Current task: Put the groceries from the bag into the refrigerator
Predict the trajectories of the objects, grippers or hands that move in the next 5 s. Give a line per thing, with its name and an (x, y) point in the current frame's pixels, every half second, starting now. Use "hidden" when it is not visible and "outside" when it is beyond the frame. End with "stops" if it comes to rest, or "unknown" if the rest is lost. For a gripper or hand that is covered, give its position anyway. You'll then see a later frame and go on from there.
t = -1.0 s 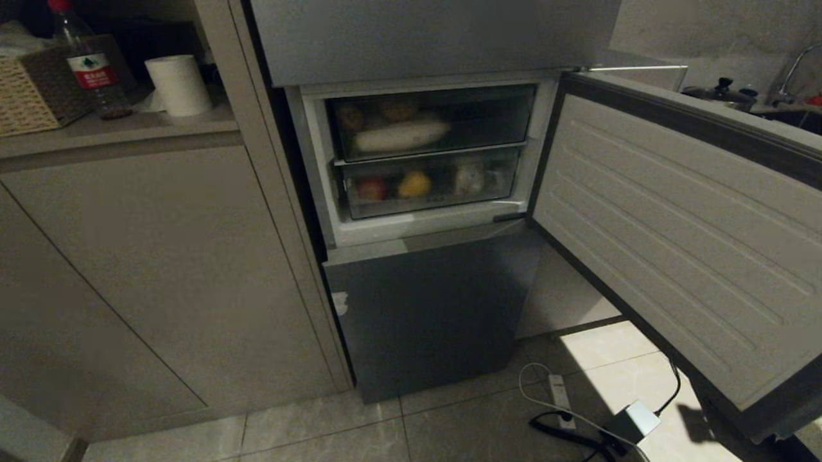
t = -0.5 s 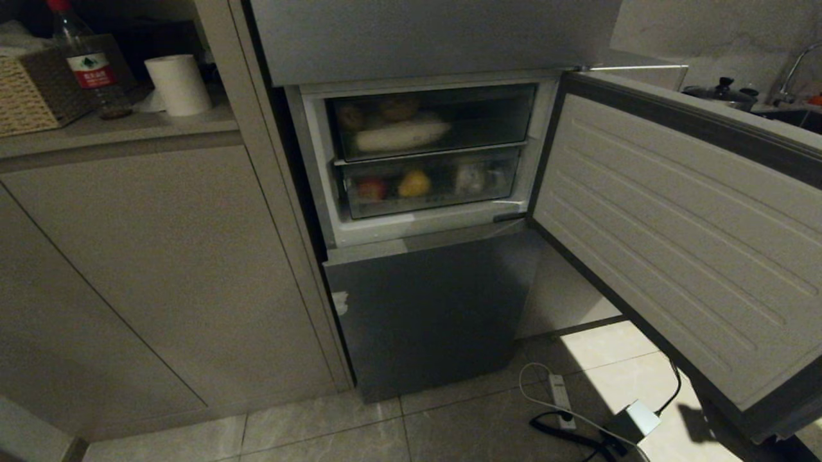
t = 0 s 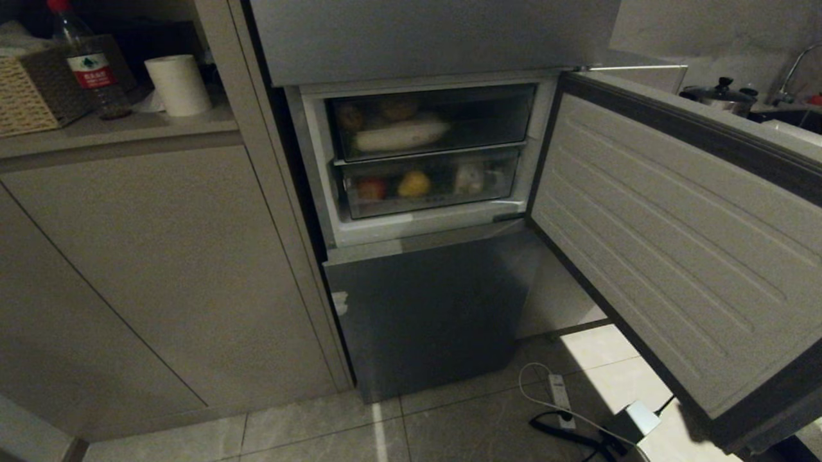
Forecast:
silver refrigerator door: (678, 235) (629, 247) (547, 230) (474, 210) (466, 203) (451, 189) (440, 174) (439, 166) stops
robot's right gripper: outside outside outside (715, 298) (526, 246) (446, 179) (411, 188) (411, 199) (485, 193) (774, 350) outside

